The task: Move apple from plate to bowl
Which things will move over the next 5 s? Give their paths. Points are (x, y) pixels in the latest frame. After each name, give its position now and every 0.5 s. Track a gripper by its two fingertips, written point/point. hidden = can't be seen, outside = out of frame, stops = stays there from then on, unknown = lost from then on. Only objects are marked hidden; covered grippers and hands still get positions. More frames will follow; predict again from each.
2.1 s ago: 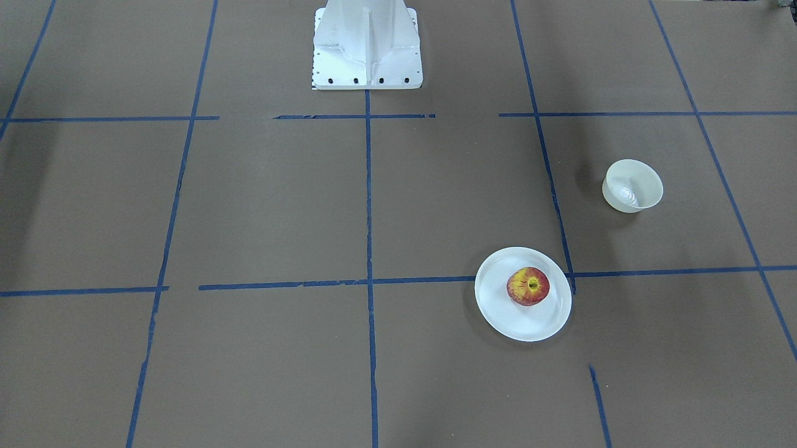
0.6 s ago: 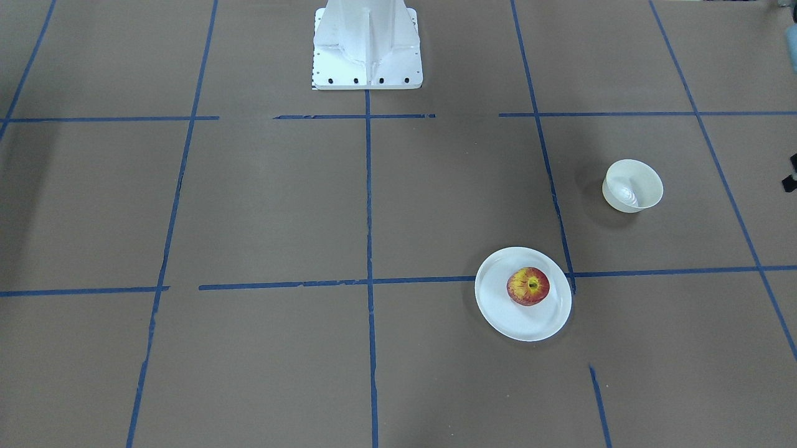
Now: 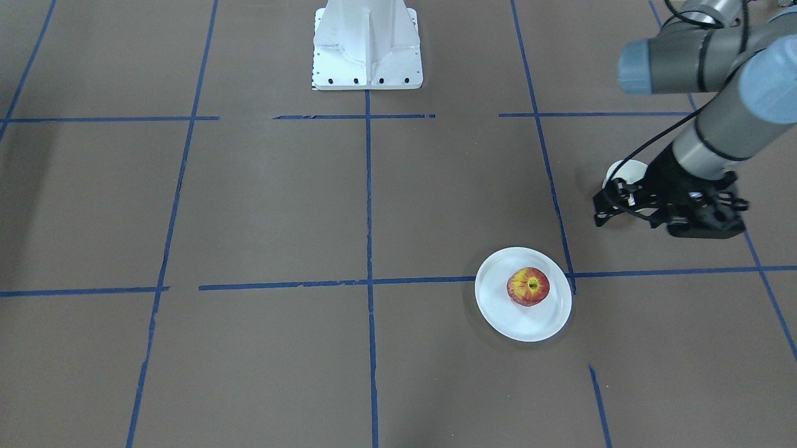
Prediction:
red-yellow apple: (528, 286) (528, 286) (528, 286) (528, 286) (534, 287) (548, 288) (562, 289) (595, 256) (637, 204) (669, 163) (650, 172)
robot's left gripper: (649, 224)/(599, 221) (588, 247)/(541, 247) (566, 272)/(521, 273) (556, 282)/(510, 284) (547, 284)/(503, 285) (544, 285)/(504, 286) (556, 291)/(521, 293) (611, 252)/(573, 252) (667, 185)/(633, 185) (677, 164)/(646, 165) (654, 171)/(625, 173)

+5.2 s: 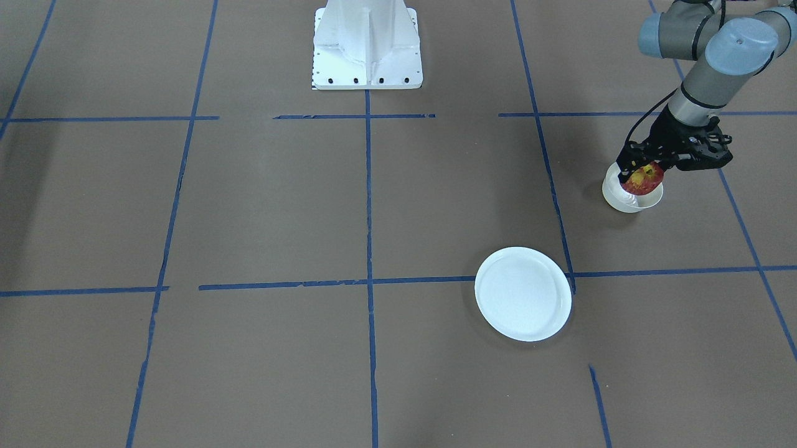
robot's left gripper: (649, 180)/(620, 182) (650, 183)/(621, 185) (651, 181)/(620, 183) (656, 176)/(617, 177) (692, 181)/(648, 180) (792, 200)/(733, 190) outside outside outside stops

